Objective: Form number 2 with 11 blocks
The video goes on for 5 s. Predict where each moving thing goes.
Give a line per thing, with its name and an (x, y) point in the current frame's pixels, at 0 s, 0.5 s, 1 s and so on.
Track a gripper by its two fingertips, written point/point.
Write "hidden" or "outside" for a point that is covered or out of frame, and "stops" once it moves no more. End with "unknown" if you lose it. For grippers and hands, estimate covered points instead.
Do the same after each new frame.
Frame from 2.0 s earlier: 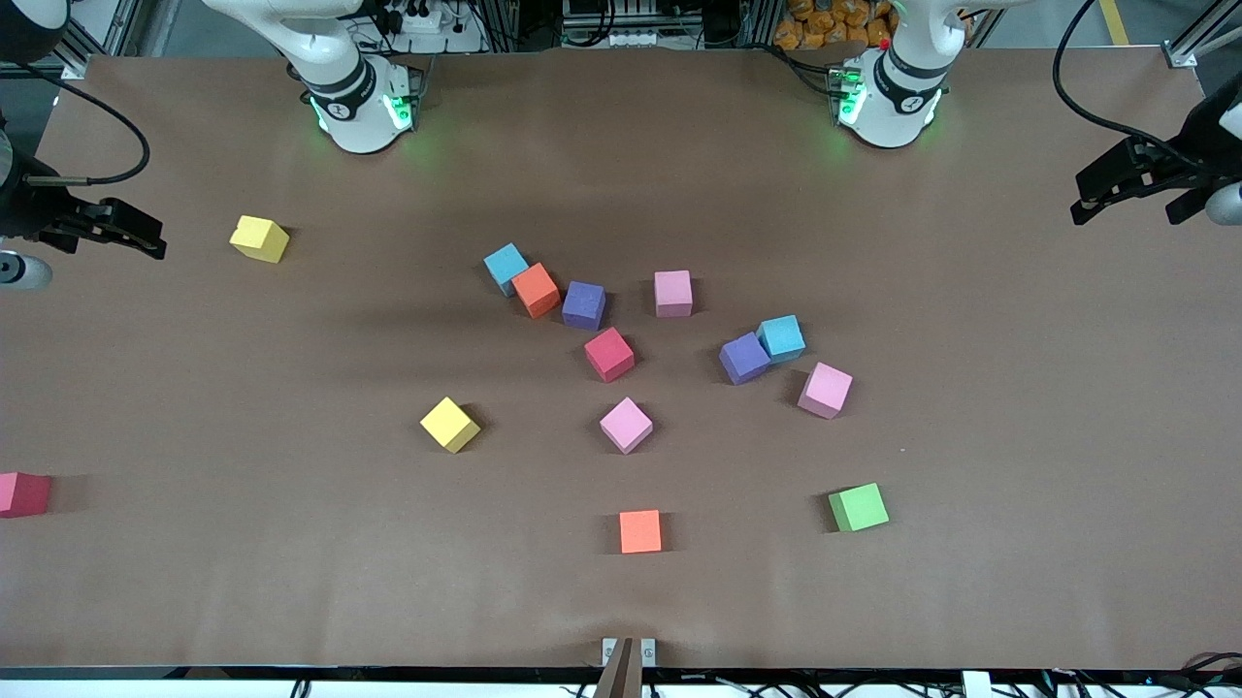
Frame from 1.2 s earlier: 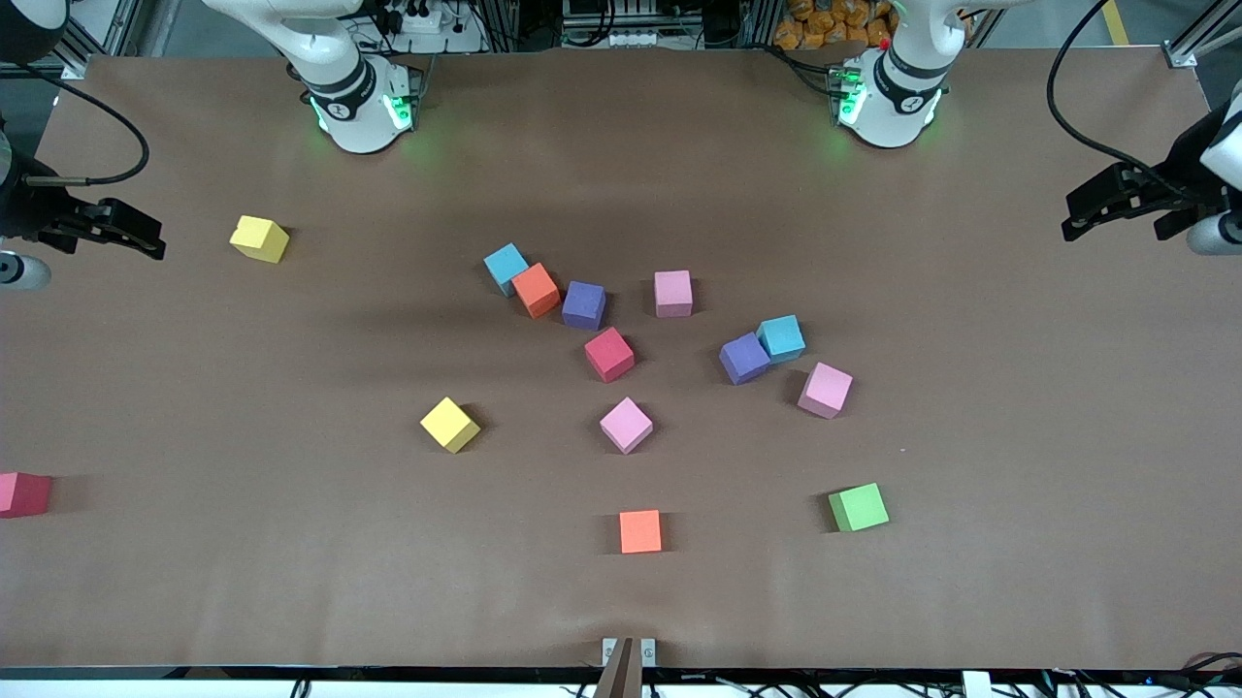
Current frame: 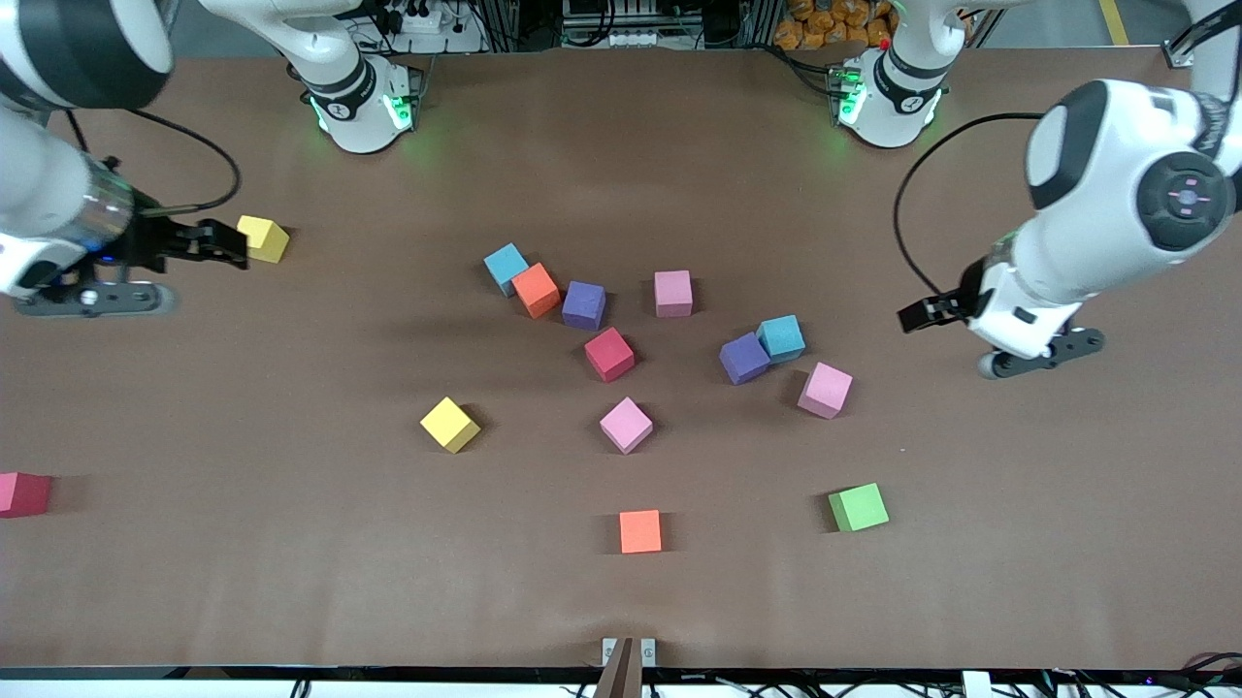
orange block: (536, 291) (536, 291) (536, 291) (536, 291) (537, 292) (538, 293) (539, 293) (541, 293) (544, 294) (546, 283) (558, 250)
robot's left gripper: (908, 328)/(969, 310) (804, 322)/(857, 297) (725, 311)/(771, 282) (690, 320)/(735, 295) (664, 313)/(712, 298) (647, 302)/(695, 289) (644, 297)/(692, 286) (645, 294)/(692, 284) (647, 296)/(693, 286) (658, 300)/(687, 294) (682, 329)/(709, 314)
robot's right gripper: (165, 265)/(241, 262) (281, 297)/(348, 284) (384, 304)/(442, 283) (454, 297)/(505, 271) (506, 293)/(550, 265) (520, 295)/(561, 268) (516, 297)/(558, 270) (521, 295)/(554, 275) (530, 296)/(552, 280) (530, 284)/(546, 262) (531, 261)/(540, 235)

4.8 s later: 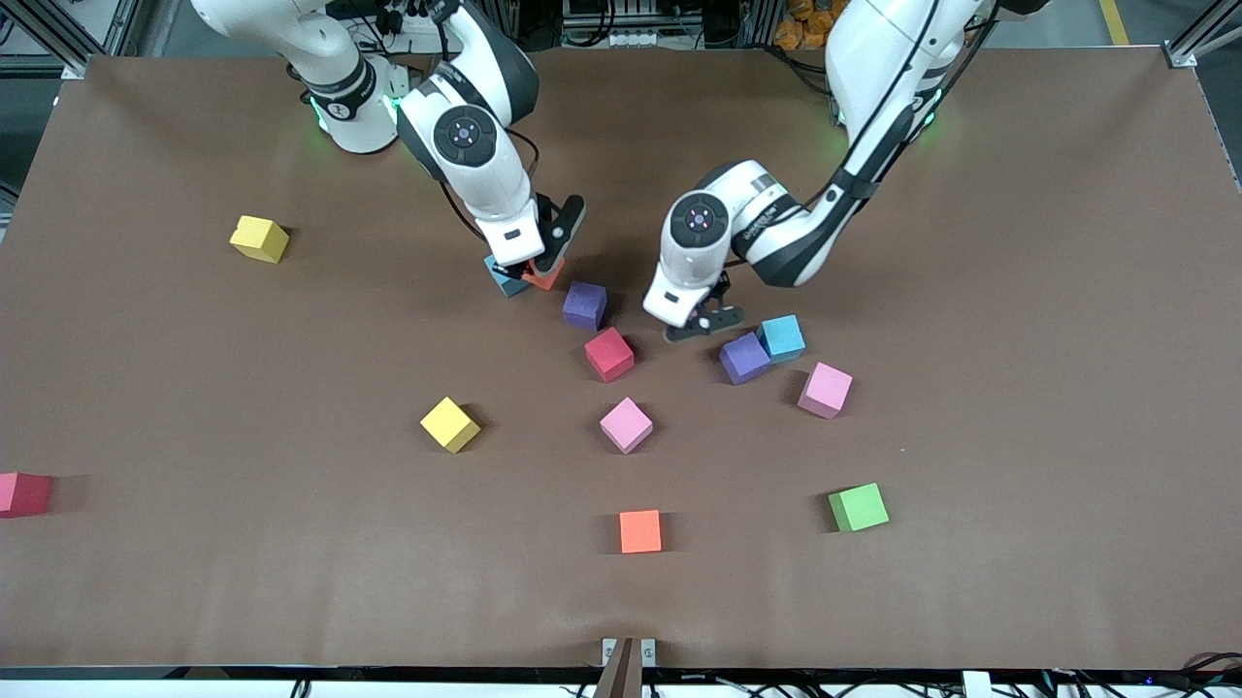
orange block: (543, 268) (572, 232) (583, 230) (584, 235) stops
pink block: hidden (697, 328) (720, 328) (715, 318) (708, 308) (703, 303) (699, 299) (692, 294) (682, 288) (673, 282) (650, 267)
robot's left gripper: (669, 313)/(698, 304) (687, 330)/(707, 309) (722, 338)/(735, 313) (708, 323)/(717, 297) (704, 319)/(711, 292) (695, 310)/(701, 283) (694, 308)/(699, 281) (695, 309)/(699, 282) (696, 309)/(699, 282) (678, 296)/(678, 269) (649, 277)/(648, 251)
robot's right gripper: (528, 270)/(541, 245) (562, 236)/(566, 209) (577, 236)/(579, 212) (580, 243)/(581, 219) (579, 248)/(579, 224) (579, 248)/(579, 224) (578, 247)/(580, 223) (578, 249)/(580, 219) (579, 253)/(583, 210) (575, 249)/(578, 204) (544, 251)/(550, 202)

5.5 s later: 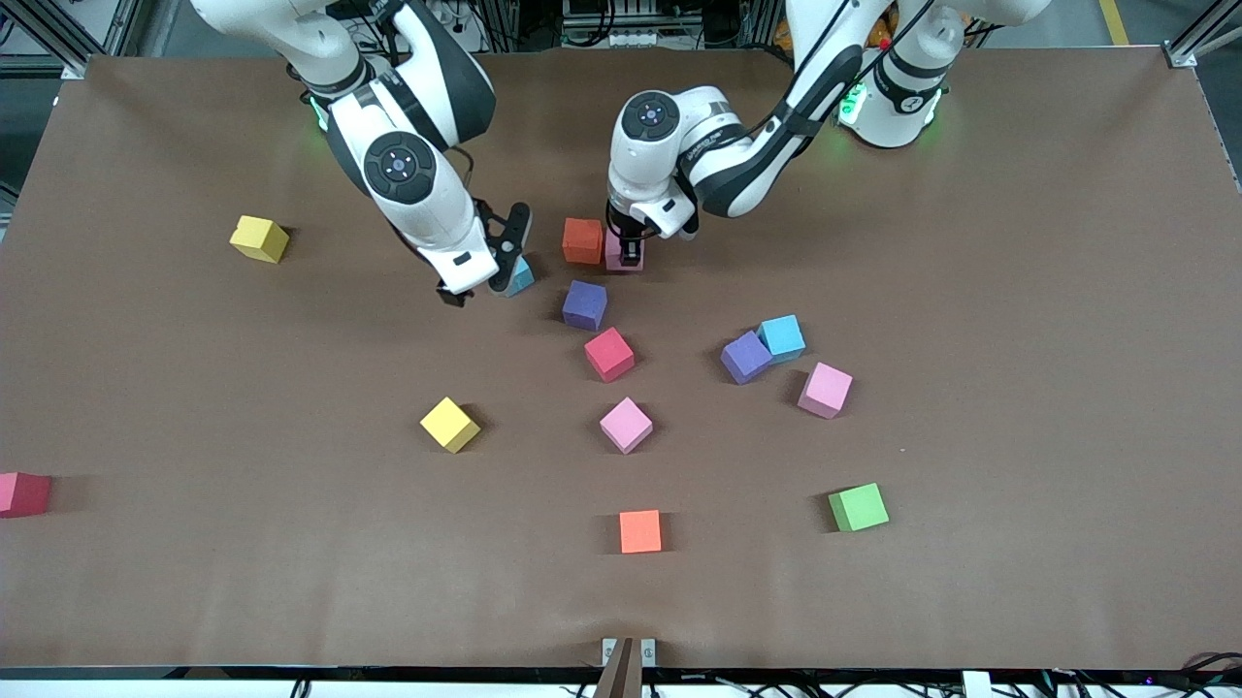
robot's left gripper: (625, 261)/(624, 235) (616, 253)/(615, 227) (616, 254)/(615, 229) (615, 261)/(614, 223) (615, 263)/(614, 219) (612, 261)/(611, 216) (614, 281)/(616, 233) (655, 353)/(666, 304) (664, 378)/(678, 329) (654, 382)/(671, 336) (622, 364)/(648, 324)
robot's right gripper: (469, 291)/(485, 239) (457, 296)/(472, 244) (457, 296)/(472, 244) (455, 308)/(471, 257) (454, 308)/(472, 257) (460, 285)/(495, 245) (483, 273)/(521, 241) (486, 271)/(524, 241) (491, 276)/(529, 246) (499, 278)/(526, 256) (504, 278)/(524, 258)

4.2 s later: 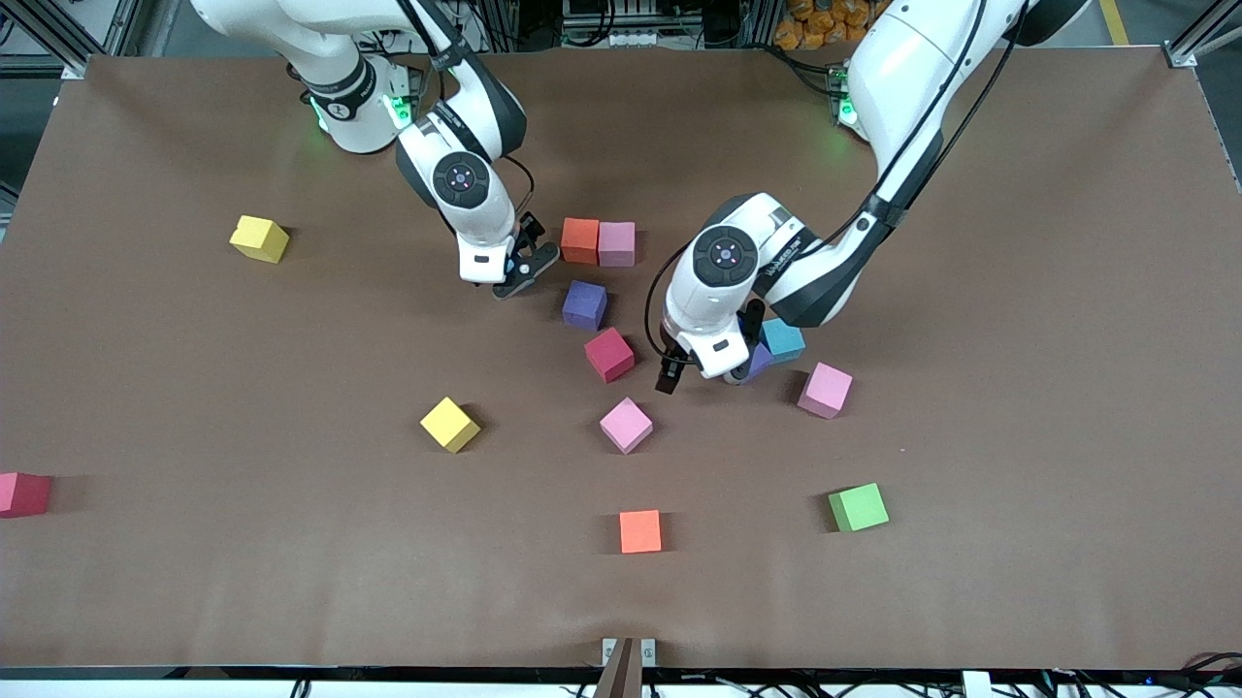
purple block: (584, 304) (584, 304) (584, 304) (584, 305) (584, 306) (584, 306) (589, 315) (596, 325) (624, 298) (646, 262) (652, 254)
robot's left gripper: (665, 382)/(678, 333) (642, 378)/(663, 334) (613, 357)/(638, 316) (586, 328)/(608, 285) (578, 320)/(598, 277) (583, 321)/(602, 279) (585, 316)/(597, 288) (601, 341)/(606, 310) (634, 317)/(637, 286) (653, 270)/(658, 240) (655, 269)/(659, 240)
robot's right gripper: (492, 277)/(529, 247) (501, 277)/(524, 259) (506, 278)/(524, 257) (508, 279)/(523, 256) (508, 280)/(523, 256) (500, 287)/(514, 263) (481, 309)/(493, 283) (471, 320)/(482, 293) stops

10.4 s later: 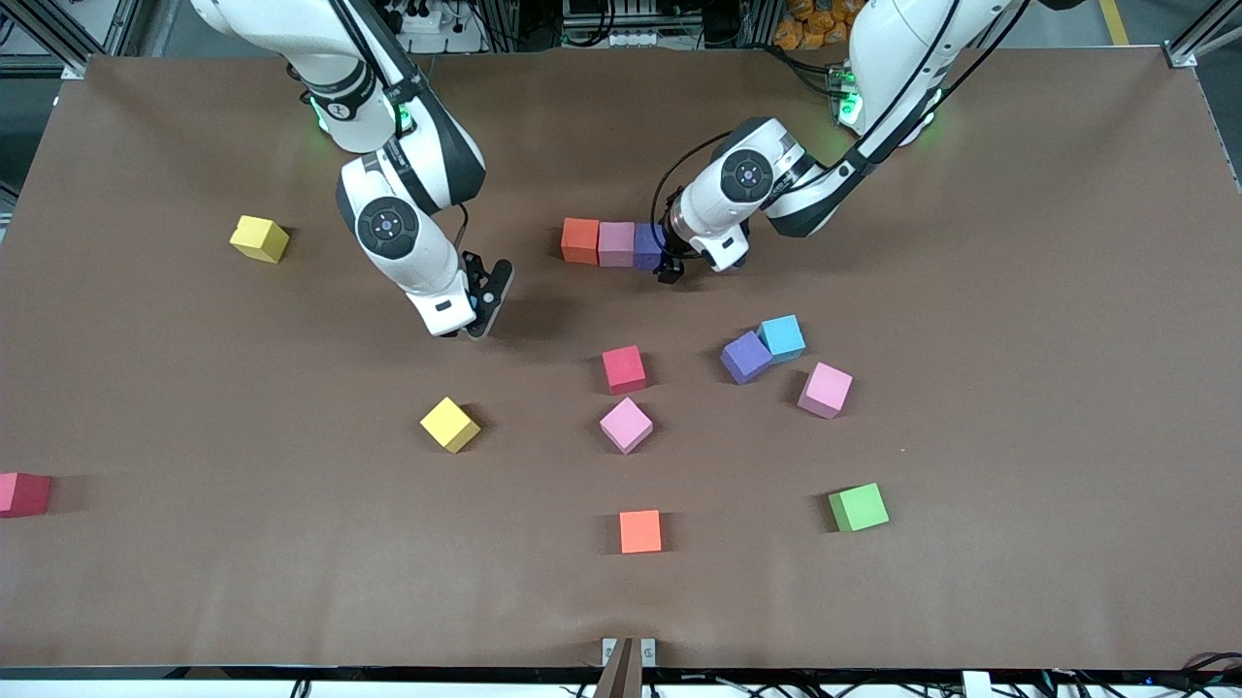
light blue block: hidden hidden (477, 304) (547, 292) (618, 295) (636, 295) (643, 292) (647, 289) stops
robot's left gripper: (658, 273)/(662, 227) (660, 271)/(664, 225) (660, 269)/(666, 222) (713, 335)/(712, 283) (763, 389)/(759, 337) (782, 416)/(784, 363) (771, 413)/(780, 363) stops
robot's right gripper: (464, 323)/(476, 296) (457, 315)/(475, 291) (463, 306)/(488, 289) (524, 286)/(553, 280) (605, 289)/(634, 287) (635, 297)/(663, 298) (630, 292)/(658, 295) (630, 282)/(658, 285) stops

